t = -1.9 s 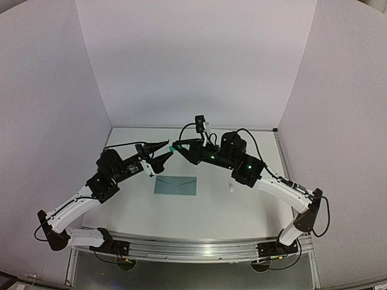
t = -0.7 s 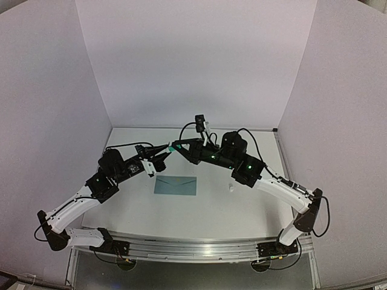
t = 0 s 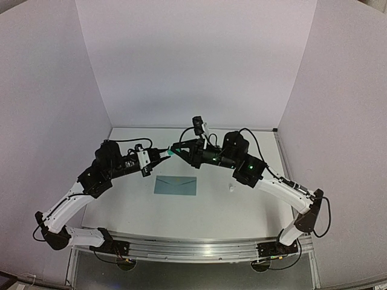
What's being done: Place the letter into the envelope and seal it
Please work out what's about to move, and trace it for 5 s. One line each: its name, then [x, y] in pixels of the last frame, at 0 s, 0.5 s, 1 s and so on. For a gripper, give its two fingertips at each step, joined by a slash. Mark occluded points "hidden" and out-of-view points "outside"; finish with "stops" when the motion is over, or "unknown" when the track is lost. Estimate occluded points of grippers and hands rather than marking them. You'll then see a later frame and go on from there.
green and white glue stick: [174, 152] [176, 158] [178, 160] [177, 159] [176, 159] [171, 164] [168, 166] [168, 166] [169, 168] [170, 172] [172, 177]
small white cap: [231, 188] [231, 188] [231, 188] [231, 188] [231, 188] [231, 188] [231, 188] [231, 188] [224, 184] [208, 175] [192, 167]
left gripper: [169, 149]/[171, 156] [171, 149]/[173, 164] [175, 150]/[177, 167] [177, 153]/[178, 164] [177, 155]/[178, 162] [169, 163]/[171, 169] [165, 167]/[167, 172] [164, 167]/[166, 172] [165, 169]/[167, 174] [167, 173]/[168, 178] [168, 176]/[169, 181]
right gripper: [171, 147]/[173, 152] [175, 154]/[175, 158] [177, 156]/[177, 160] [176, 155]/[176, 159] [175, 155]/[176, 159] [211, 153]/[210, 161] [229, 167]/[235, 172] [227, 187]/[239, 187] [220, 185]/[227, 185] [206, 175]/[210, 177] [191, 165]/[192, 168]

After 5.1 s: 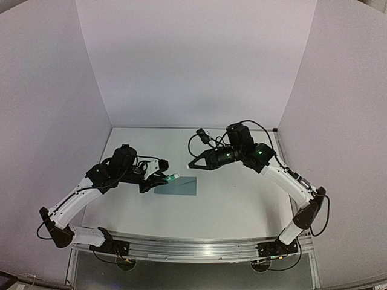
small white cap: [190, 166] [185, 170] [183, 175] [183, 176] [182, 177] [179, 177] [174, 175] [174, 172] [175, 171] hidden hidden
left gripper: [168, 177]/[169, 182] [169, 177]/[169, 183] [170, 178]/[170, 184] [170, 177]/[170, 183] [169, 178]/[169, 184] [168, 178]/[169, 184] [166, 176]/[167, 181] [166, 173]/[168, 178] [167, 171]/[170, 178] [167, 168]/[171, 180] [166, 166]/[172, 183]
right gripper: [189, 164]/[189, 167] [184, 169]/[184, 172] [182, 173]/[183, 177] [182, 174]/[183, 178] [181, 175]/[183, 178] [179, 175]/[181, 179] [174, 172]/[176, 176] [168, 170]/[171, 176] [169, 170]/[172, 176] [184, 169]/[188, 174] [198, 169]/[202, 172]

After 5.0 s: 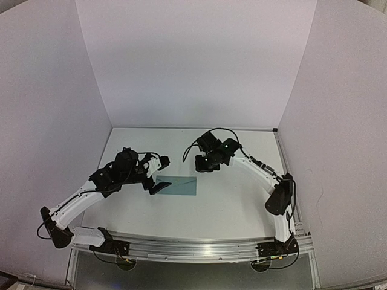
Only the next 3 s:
left gripper: [166, 166]/[172, 183] [163, 164]/[169, 181] [163, 164]/[169, 181] [163, 164]/[169, 181] [163, 164]/[169, 182] [145, 162]/[155, 167] [125, 159]/[130, 159]
right gripper: [198, 169]/[202, 172] [205, 177]/[212, 177] [204, 178]/[212, 177] [203, 180]/[213, 179] [198, 179]/[217, 177] [200, 149]/[203, 156] [238, 144]/[238, 150]

